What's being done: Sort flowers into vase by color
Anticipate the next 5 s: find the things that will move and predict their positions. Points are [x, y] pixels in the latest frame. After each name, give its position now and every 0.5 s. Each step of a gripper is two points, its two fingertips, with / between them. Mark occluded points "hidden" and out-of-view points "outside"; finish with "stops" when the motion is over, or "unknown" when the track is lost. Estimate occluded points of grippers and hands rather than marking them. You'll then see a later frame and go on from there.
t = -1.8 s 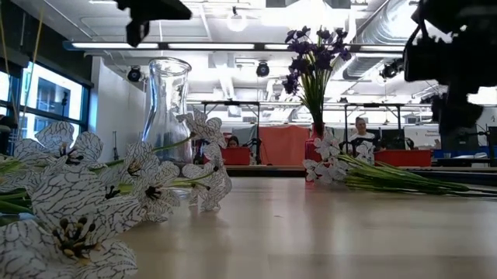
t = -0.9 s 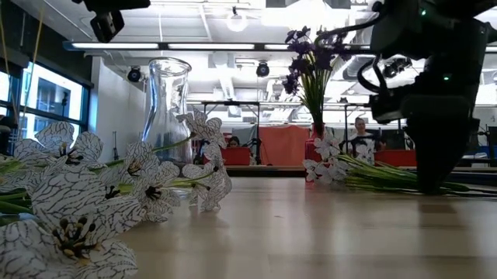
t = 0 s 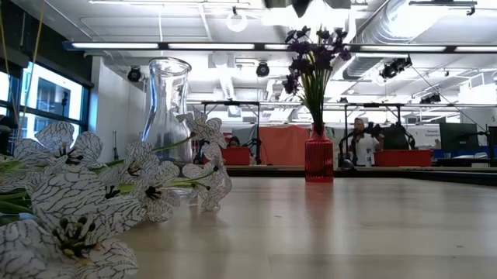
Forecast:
small white flower bunch: hidden [175, 9] [188, 33] [182, 61] [180, 78] [183, 79] stops
robot's left gripper: outside outside outside outside outside outside [115, 120]/[115, 117] [124, 172]/[113, 174] [114, 192]/[101, 195] [113, 139]/[113, 139] [174, 21]/[174, 21]
robot's right gripper: outside outside outside outside outside/[204, 7] [304, 13]/[294, 37] [339, 10]/[337, 27] [337, 13]/[337, 31] [337, 13]/[337, 31] [332, 11]/[332, 28] outside

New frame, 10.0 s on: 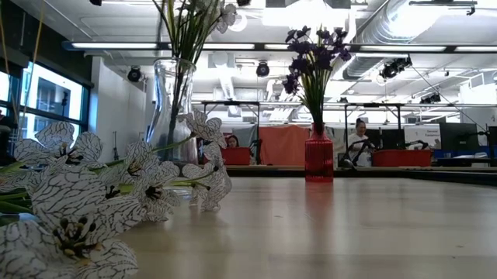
small white flower bunch: [161, 23] [168, 32] [166, 53] [163, 70] [162, 76] stops
black-veined white lily bunch: [97, 194] [97, 194] [97, 194] [97, 194] [97, 194] [97, 194] [97, 196] [92, 195] [78, 27] hidden hidden
robot's right gripper: outside outside outside/[180, 0] outside outside outside/[332, 17] outside/[343, 18] outside/[340, 19] outside/[352, 2] outside outside

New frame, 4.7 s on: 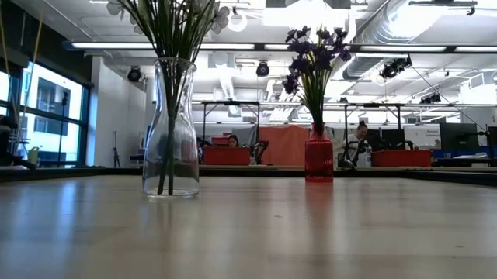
black-veined white lily bunch: hidden hidden hidden hidden hidden hidden [185, 19] [182, 38] [174, 66] [172, 72] [171, 73]

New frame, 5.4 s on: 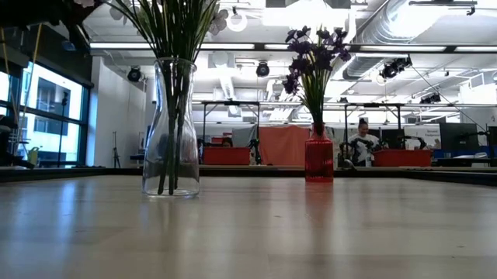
robot's left gripper: outside [129, 37]/[129, 37] [132, 62]/[132, 62] stops
robot's right gripper: outside outside outside outside [388, 18]/[388, 18] [409, 41]/[409, 41] [401, 61]/[401, 61] stops

